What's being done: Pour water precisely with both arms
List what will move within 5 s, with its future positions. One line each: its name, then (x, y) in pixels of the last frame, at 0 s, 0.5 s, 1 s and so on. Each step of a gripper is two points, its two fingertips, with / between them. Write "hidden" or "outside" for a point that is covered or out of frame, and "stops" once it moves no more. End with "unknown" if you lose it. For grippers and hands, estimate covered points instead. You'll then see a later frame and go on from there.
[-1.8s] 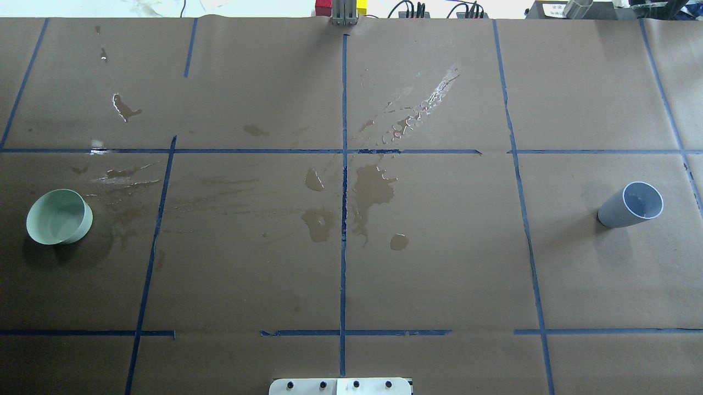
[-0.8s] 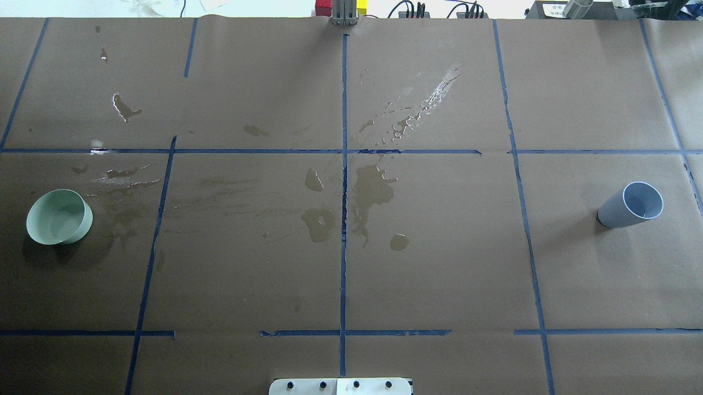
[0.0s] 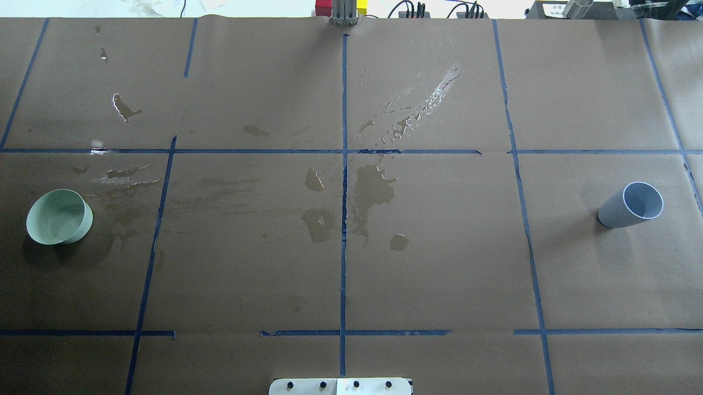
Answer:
pale green bowl: (59, 216) (59, 216) (59, 216) (59, 216) (77, 208) (164, 201) (251, 193) (338, 185) (342, 193) stops
robot's left gripper: outside outside/(22, 193) (14, 214)/(52, 210) (32, 218)/(45, 217) (53, 211)/(54, 211) (118, 169)/(119, 169) (226, 157)/(228, 157) (310, 189)/(311, 189) (323, 198)/(324, 198) (314, 201)/(317, 201) (293, 191)/(316, 191)

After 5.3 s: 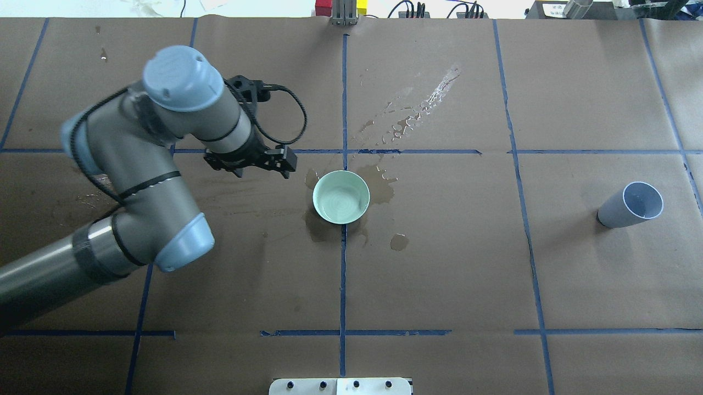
robot's left gripper: (242, 174)/(284, 175) (152, 163)/(198, 168) (146, 174)/(193, 176) (160, 184)/(206, 185) (173, 192)/(218, 192) stops
robot's right gripper: outside outside outside (672, 193)/outside (648, 216)/(690, 210) (628, 231)/(669, 225) (616, 233)/(658, 228) (618, 229)/(658, 224) (612, 222)/(652, 218) (604, 219)/(644, 215) (601, 217)/(641, 213)

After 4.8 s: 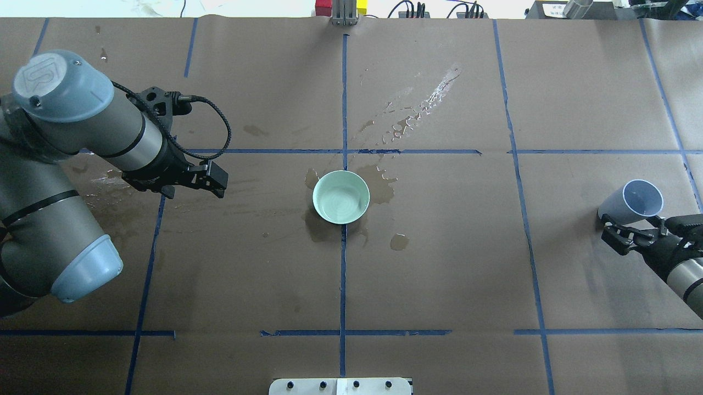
tall blue cup: (631, 204) (631, 204) (631, 204) (631, 204) (630, 201) (628, 195) (625, 189) (594, 176) (532, 158) (479, 149) (420, 149)
robot's right gripper: (603, 218)/(643, 214) (599, 216)/(639, 212) (602, 215)/(642, 211) (597, 207)/(637, 204) (596, 204)/(636, 201) (598, 199)/(631, 197) (592, 188)/(627, 184) (559, 177)/(594, 166) (507, 165)/(541, 153) (448, 158)/(481, 144) (400, 166)/(431, 150)

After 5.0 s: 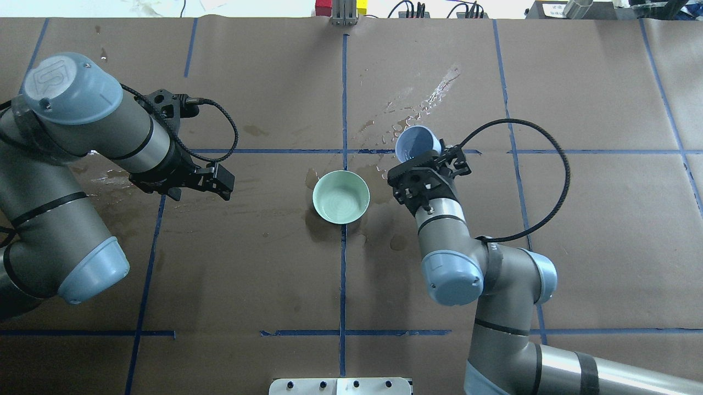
tall blue cup: (420, 149) (393, 157) (392, 164) (390, 167) (390, 167) (390, 167) (389, 165) (384, 162) (377, 155) (390, 150) (431, 147)
robot's right gripper: (400, 166)/(431, 150) (384, 174)/(410, 154) (386, 175)/(404, 152) (387, 176)/(403, 153) (387, 176)/(403, 152) (387, 176)/(403, 152) (385, 174)/(402, 151) (378, 172)/(400, 150) (366, 167)/(397, 151) (367, 160)/(402, 149) (412, 160)/(449, 158)

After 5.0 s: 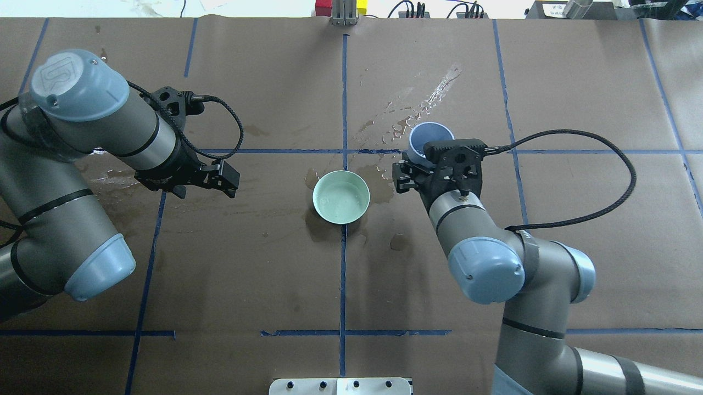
tall blue cup: (431, 147) (509, 151) (587, 156) (616, 172) (622, 175) (629, 182) (627, 187) stops
robot's right gripper: (412, 160)/(449, 158) (501, 157)/(538, 154) (556, 163)/(591, 161) (587, 175)/(620, 173) (602, 177)/(636, 176) (599, 185)/(632, 185) (599, 188)/(631, 188) (599, 188)/(634, 188) (596, 190)/(636, 189) (603, 203)/(641, 202) (623, 220)/(660, 217)

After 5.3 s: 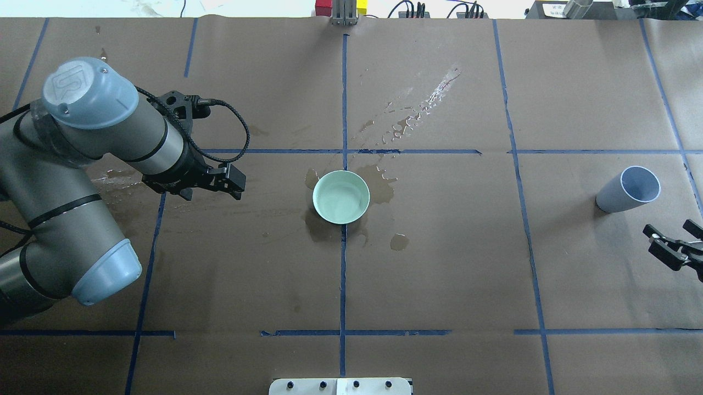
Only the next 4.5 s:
robot's left gripper: (192, 196)/(237, 195) (193, 195)/(238, 195) (194, 195)/(239, 195) (195, 196)/(239, 195) (195, 195)/(240, 195) (198, 195)/(243, 195) (225, 199)/(269, 197) (272, 201)/(313, 193) (295, 207)/(330, 197) (308, 210)/(326, 204)
robot's right gripper: (647, 229)/(685, 224) (694, 253)/outside outside outside outside outside outside outside stops

